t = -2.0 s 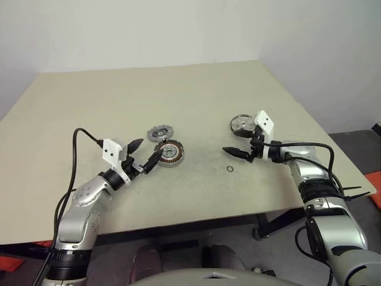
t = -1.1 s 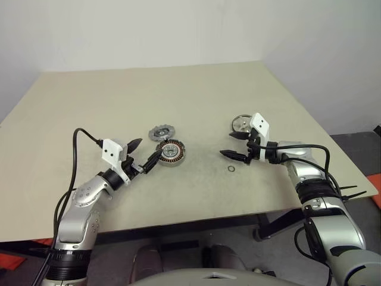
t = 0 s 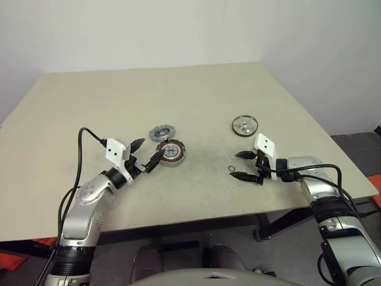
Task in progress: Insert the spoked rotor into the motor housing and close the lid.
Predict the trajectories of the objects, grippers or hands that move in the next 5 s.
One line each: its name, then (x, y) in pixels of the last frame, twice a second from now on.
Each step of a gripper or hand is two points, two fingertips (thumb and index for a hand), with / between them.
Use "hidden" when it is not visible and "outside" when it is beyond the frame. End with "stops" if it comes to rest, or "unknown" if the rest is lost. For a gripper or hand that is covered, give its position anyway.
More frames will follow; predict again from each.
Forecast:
small black ring: (231, 169) (232, 165) (239, 160) (253, 155) (255, 155) (256, 155) hidden hidden hidden (254, 154) (254, 154)
motor housing with copper coils: (171, 153) (171, 153) (173, 153) (173, 153) (174, 153) (175, 153) (171, 153) (171, 151) (175, 146) (184, 146) (198, 150)
gray motor lid: (162, 133) (162, 133) (164, 133) (164, 133) (165, 133) (166, 132) (163, 133) (167, 131) (187, 125) (186, 127) (198, 130)
left gripper: (145, 139)/(165, 149) (145, 139)/(164, 149) (144, 139)/(164, 149) (144, 139)/(164, 149) (143, 139)/(163, 149) (141, 137)/(162, 147) (136, 139)/(157, 148) stops
right gripper: (235, 155)/(229, 173) (233, 160)/(230, 168) (239, 157)/(238, 162) (253, 151)/(250, 158) (243, 147)/(240, 159) (193, 144)/(198, 160) (185, 147)/(190, 164) (178, 148)/(186, 163) (178, 146)/(183, 154) (190, 146)/(194, 153) (207, 149)/(211, 155)

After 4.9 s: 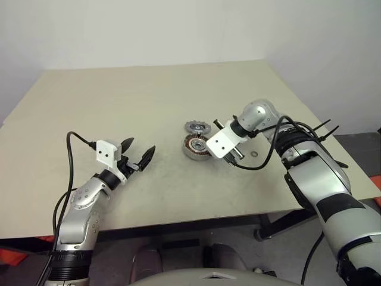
small black ring: (254, 154) (254, 154) (253, 153) (257, 155) hidden hidden hidden hidden (205, 159) stops
motor housing with copper coils: (198, 147) (201, 160) (200, 160) (201, 160) (202, 160) (204, 160) stops
gray motor lid: (198, 127) (200, 138) (198, 138) (200, 138) (201, 138) stops
spoked metal rotor: hidden (246, 125) (246, 125) (247, 125) (249, 126) (252, 127) stops
left gripper: (134, 138)/(155, 145) (134, 138)/(155, 147) (134, 138)/(155, 147) (136, 140)/(157, 148) (139, 140)/(160, 149) stops
right gripper: (206, 146)/(210, 153) (213, 160)/(216, 165) (205, 151)/(213, 165) (223, 140)/(225, 155) (246, 142)/(242, 153) (253, 146)/(250, 154) (260, 150)/(258, 156) (248, 149)/(246, 154) (213, 150)/(211, 157) (203, 155)/(202, 161) (202, 157)/(202, 162)

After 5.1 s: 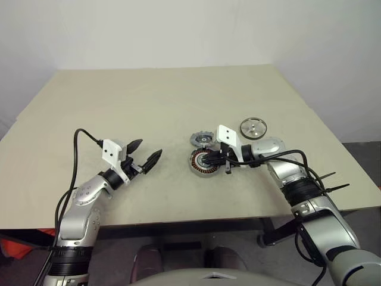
right gripper: (202, 157)/(202, 161) (203, 155)/(202, 158) (203, 154)/(202, 157) (201, 156)/(199, 159) (204, 152)/(202, 155) (202, 155)/(201, 158) (203, 153)/(202, 156) (200, 152)/(198, 155) (200, 157)/(199, 160) (199, 157)/(198, 160) (200, 152)/(199, 154)

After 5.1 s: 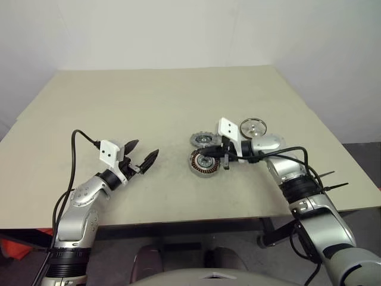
spoked metal rotor: (253, 128) (253, 128) (253, 128) (253, 128) (253, 128) (251, 127) (238, 123) (186, 114) (157, 148) stops
left gripper: (139, 140)/(159, 149) (139, 139)/(158, 148) (140, 140)/(159, 149) (140, 141)/(160, 150) (141, 141)/(160, 151) (141, 141)/(160, 150) (141, 141)/(160, 150) (142, 141)/(161, 150) (141, 141)/(160, 150) (135, 146)/(153, 147) (132, 150)/(148, 144)
right gripper: (200, 150)/(199, 153) (204, 132)/(202, 135) (236, 106)/(234, 110) (261, 107)/(259, 112) (262, 117)/(259, 121) (255, 121)/(254, 125) (252, 123)/(250, 127) (247, 126)/(242, 130) (249, 117)/(233, 123) (239, 112)/(224, 121) (229, 110)/(216, 122)
human hand: outside outside outside outside outside outside (266, 101)/(262, 97) (193, 97)/(190, 93) (216, 81)/(214, 77) outside outside

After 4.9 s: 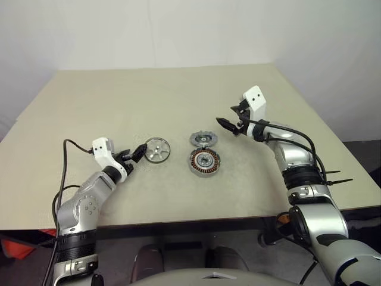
spoked metal rotor: (157, 150) (158, 150) (159, 150) (161, 149) (162, 148) (163, 147) (174, 136) (193, 127) (202, 140) (212, 153) (220, 157)
left gripper: (130, 150)/(146, 144) (141, 150)/(152, 144) (152, 150)/(157, 145) (158, 150)/(160, 146) (158, 149)/(161, 144) (157, 148)/(160, 143) (167, 137)/(169, 131) (183, 128)/(185, 122) (194, 140)/(196, 134) (204, 151)/(206, 146) (207, 147)/(211, 142)
right gripper: (230, 107)/(216, 119) (226, 120)/(215, 134) (221, 132)/(214, 150) (218, 139)/(212, 158) (218, 136)/(212, 155) (220, 134)/(212, 152) (233, 131)/(223, 148) (249, 129)/(237, 144) (251, 130)/(239, 144) stops

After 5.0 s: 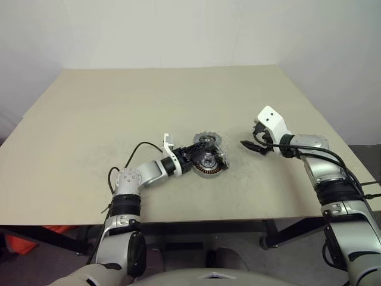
spoked metal rotor: (220, 157) (221, 157) (220, 158) (221, 159) (223, 161) (222, 162) (221, 161) (220, 160) (215, 164) stops
left gripper: (207, 147)/(211, 142) (192, 147)/(195, 141) (185, 145)/(188, 139) (182, 146)/(185, 141) (180, 146)/(183, 142) (179, 148)/(182, 143) (181, 148)/(184, 144) (178, 148)/(181, 144) stops
right gripper: (253, 127)/(240, 141) (249, 127)/(237, 142) (244, 140)/(235, 157) (226, 136)/(218, 156) (205, 140)/(199, 163) (209, 132)/(204, 154) (226, 127)/(221, 148) (217, 132)/(214, 154) (204, 139)/(205, 162) (204, 142)/(205, 159) (204, 146)/(203, 153)

